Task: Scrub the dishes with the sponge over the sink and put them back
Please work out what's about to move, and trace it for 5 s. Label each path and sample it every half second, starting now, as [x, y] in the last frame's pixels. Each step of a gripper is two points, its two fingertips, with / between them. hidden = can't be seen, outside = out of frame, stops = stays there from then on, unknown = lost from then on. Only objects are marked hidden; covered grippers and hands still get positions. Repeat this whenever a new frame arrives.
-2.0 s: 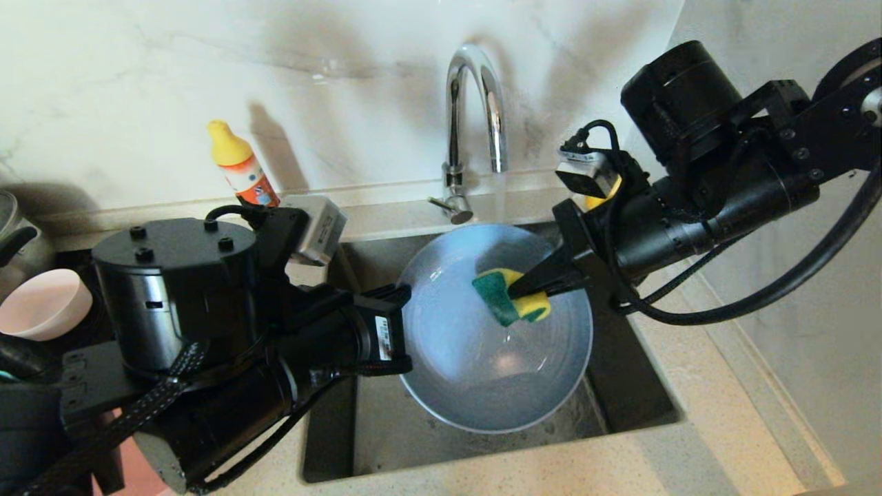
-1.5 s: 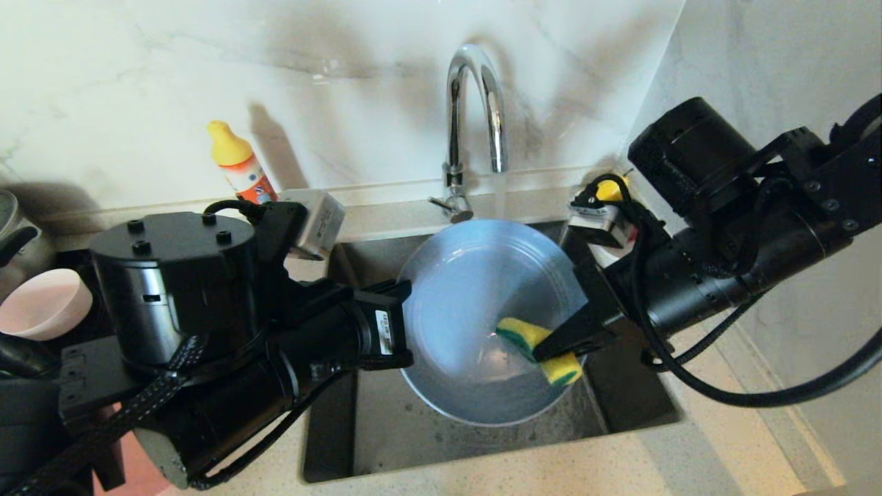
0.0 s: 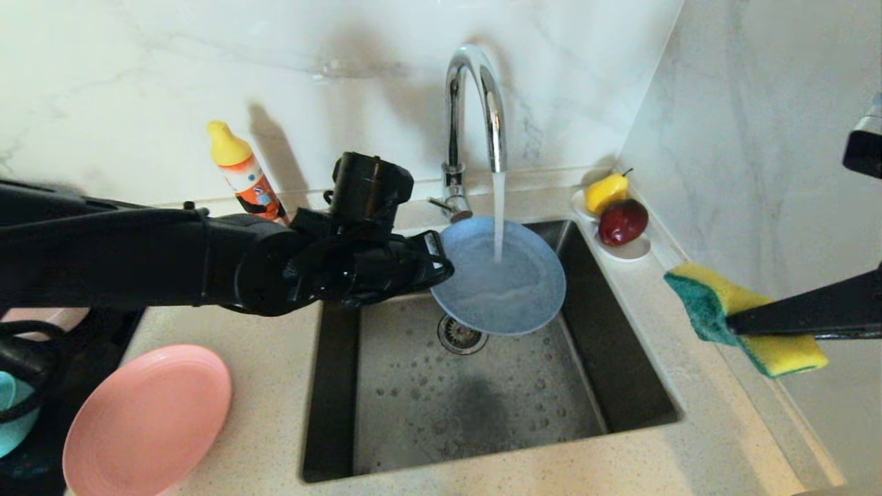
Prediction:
blue plate: [496, 276] [508, 283] [449, 302] [370, 270] [354, 241] [350, 245] [346, 249] [316, 254] [244, 261] [197, 269] [191, 277]
yellow and green sponge: [743, 321] [744, 340] [737, 371] [718, 378] [711, 393] [708, 397] [705, 401] [698, 405] [689, 405] [681, 403] [674, 403]
robot's left gripper: [428, 264]/[428, 264] [445, 273]/[445, 273] [394, 281]/[395, 281] [310, 245]/[311, 245] [294, 217]/[295, 218] [284, 204]/[285, 204] [283, 211]/[284, 211] [259, 232]/[260, 231] [163, 262]/[163, 261] [94, 286]/[95, 285] [98, 296]/[99, 295]
robot's right gripper: [736, 322]/[736, 323] [738, 344]/[738, 344] [732, 374]/[732, 374] [712, 381]/[713, 382] [706, 395]/[706, 395] [705, 404]/[706, 405] [704, 409]/[705, 410] [695, 408]/[696, 409] [686, 410]/[687, 411] [675, 408]/[676, 409] [662, 403]/[663, 404]

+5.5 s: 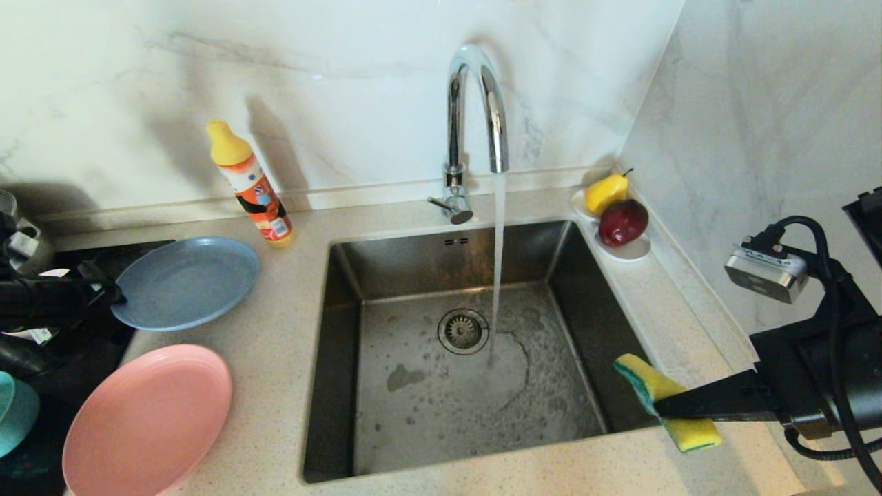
blue plate: [185, 284] [191, 286] [196, 288] [196, 288] [196, 288] [196, 288] [196, 288] [196, 288] [201, 264] stops
pink plate: [147, 423] [147, 423] [147, 423] [147, 423] [147, 423] [147, 423] [153, 422] [163, 420] [189, 377] stops
yellow and green sponge: [667, 402] [671, 405] [674, 409] [678, 418] [678, 427] [672, 426] [669, 427] [668, 428] [664, 430] stops
robot's left gripper: [119, 302]/[120, 302] [124, 305]/[131, 299] [91, 300]/[129, 270] [65, 367]/[72, 364] [63, 393]/[89, 381] [74, 416]/[130, 384] [89, 427]/[151, 385] [101, 422]/[146, 391] [123, 410]/[124, 409] [118, 410]/[118, 409] [92, 402]/[93, 401]
robot's right gripper: [663, 406]/[664, 406] [665, 409]/[666, 410] [671, 412]/[672, 412] [675, 422]/[675, 422] [674, 432]/[675, 432] [669, 430]/[670, 431] [665, 431]/[666, 432] [664, 433]/[665, 433] [661, 434]/[662, 435] stops

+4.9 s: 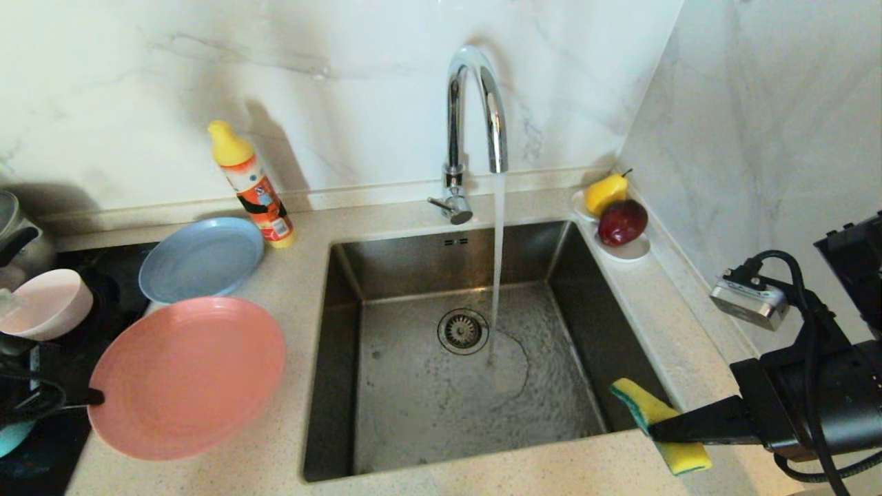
pink plate: [187, 378] [235, 365] [383, 300] [466, 303] [508, 296] [480, 309] [448, 308] [418, 301] [387, 295] [382, 354] [385, 378]
yellow and green sponge: [660, 426] [670, 428] [686, 420] [707, 408] [713, 409] [711, 419] [708, 433] [705, 446] [703, 460] [610, 487] [489, 495]
robot's left gripper: [96, 401]/[97, 401] [130, 372]/[130, 372] [290, 300]/[291, 300] [390, 303]/[390, 303] [438, 297]/[439, 297] [428, 305]/[429, 305] [348, 296]/[349, 296] [320, 281]/[321, 281] [309, 285]/[310, 285] [292, 344]/[293, 344] [289, 345]/[290, 345]
robot's right gripper: [657, 430]/[658, 430] [666, 433]/[666, 433] [682, 425]/[683, 425] [702, 412]/[703, 412] [709, 413]/[710, 413] [706, 425]/[707, 425] [702, 431]/[703, 432] [703, 434]/[704, 435] [701, 465]/[701, 465] outside outside

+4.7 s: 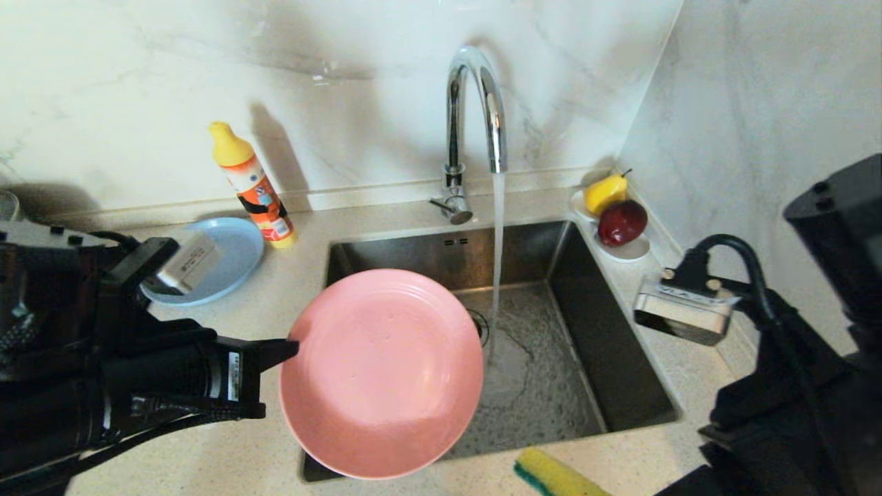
pink plate: [380, 373] [389, 381] [418, 387] [423, 394] [429, 391] [430, 395] [430, 394] [431, 391] [431, 389] [432, 396] [429, 400]
yellow and green sponge: [579, 495] [451, 495] [418, 492] [419, 459] [425, 428] [438, 388] [440, 401] [438, 426] [437, 451] [415, 435] [442, 385]
robot's left gripper: [290, 346]/[291, 347] [299, 339]/[300, 339] [330, 338]/[331, 338] [341, 342]/[342, 342] [346, 340]/[347, 340] [347, 345]/[348, 345] [346, 345]/[347, 346] [346, 340]/[347, 341] [348, 338]/[349, 339] [349, 344]/[350, 344] [348, 353]/[348, 353]
robot's right gripper: outside outside outside [414, 472]/[416, 471] [421, 428]/[422, 428] [432, 389]/[433, 389] [470, 362]/[472, 362] [491, 407]/[493, 407] [440, 458]/[442, 458] [410, 438]/[412, 438] [440, 374]/[441, 374]

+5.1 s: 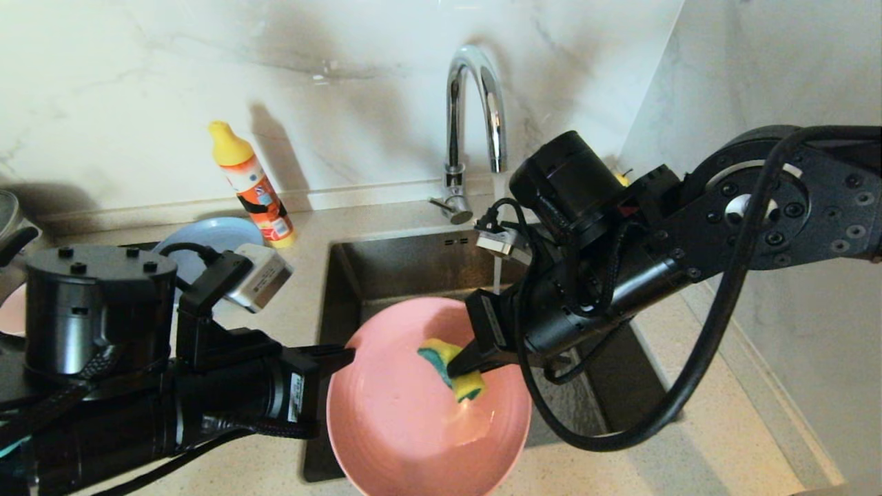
pink plate: [429, 401] [445, 364] [462, 326] [479, 303] [497, 308] [487, 305] [421, 285] [353, 259] [315, 271] [286, 292] [192, 338]
yellow and green sponge: [452, 369] [554, 364] [657, 358] [731, 365] [748, 398] [760, 424] [761, 434] [756, 444] [749, 447] [741, 449] [724, 441]
robot's left gripper: [347, 353]/[348, 353] [348, 342]/[349, 342] [369, 307]/[370, 307] [406, 276]/[407, 276] [441, 280]/[442, 280] [445, 295]/[446, 295] [364, 268]/[365, 268] [278, 235]/[279, 235] [268, 228]/[269, 228] [239, 268]/[240, 268] [99, 335]/[100, 335]
robot's right gripper: [456, 369]/[457, 370] [498, 409]/[499, 409] [619, 344]/[620, 345] [744, 389]/[745, 389] [755, 416]/[756, 416] [757, 430]/[758, 431] [758, 440]/[759, 441] [756, 451]/[757, 452] [746, 452]/[747, 453] [745, 459]/[746, 460] [720, 446]/[722, 447]

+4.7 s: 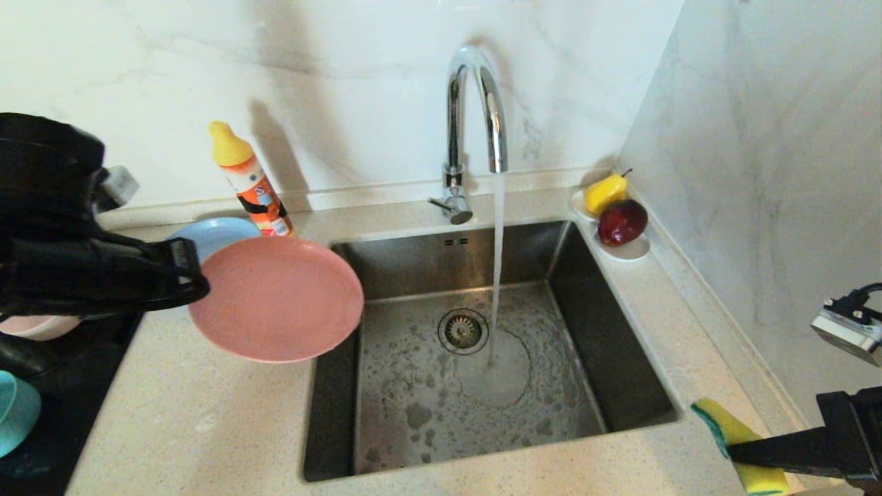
pink plate: [276, 299] [180, 355] [152, 386] [144, 387] [149, 394] stops
yellow and green sponge: [739, 449] [721, 442] [716, 444] [714, 444] [711, 445] [713, 445] [715, 444] [715, 437] [710, 431] [705, 426] [702, 428]
robot's left gripper: [194, 284]/[195, 284] [78, 372]/[79, 371] [64, 411]/[65, 410] [50, 411]/[52, 410] [41, 422]/[85, 387] [70, 283]/[72, 282] [113, 192]/[114, 192] [28, 352]/[30, 353] outside outside outside
robot's right gripper: [736, 452]/[737, 452] [718, 447]/[719, 448] [713, 448]/[714, 448] [711, 448]/[712, 448] [710, 450]/[711, 451] [711, 450]/[712, 450] [712, 448]/[713, 448] [712, 442]/[713, 443] [703, 418]/[704, 418] [701, 427]/[702, 428] [702, 437]/[703, 437]

